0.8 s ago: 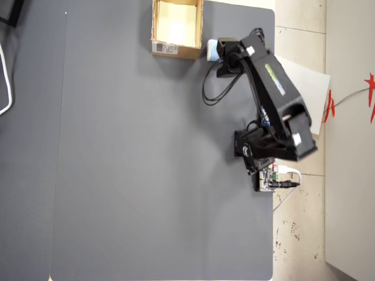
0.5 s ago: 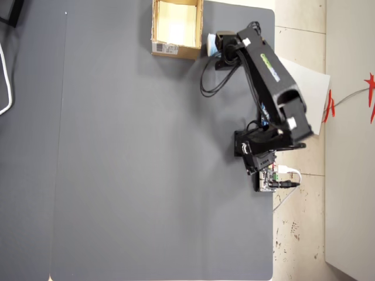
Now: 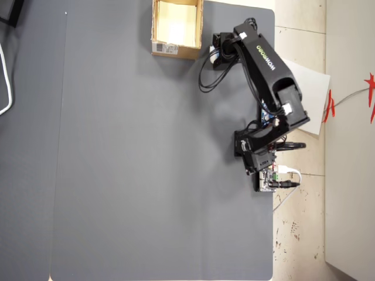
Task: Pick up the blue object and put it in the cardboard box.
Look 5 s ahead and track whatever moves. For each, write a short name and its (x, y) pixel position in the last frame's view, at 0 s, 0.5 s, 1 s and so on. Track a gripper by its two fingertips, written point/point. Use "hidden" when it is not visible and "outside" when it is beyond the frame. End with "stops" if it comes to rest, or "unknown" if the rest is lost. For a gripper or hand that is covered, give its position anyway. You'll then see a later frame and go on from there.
light blue sponge: (226, 51) (223, 41) (219, 30) (214, 19) (179, 12) (168, 12) stops
black robot gripper: (219, 44)/(224, 57) (215, 33)/(221, 46) (210, 21)/(216, 35) (202, 9)/(209, 22) (175, 10)/(186, 28) (164, 41)/(177, 56) (167, 86)/(178, 92) (180, 129)/(187, 130) (184, 131)/(189, 131) stops

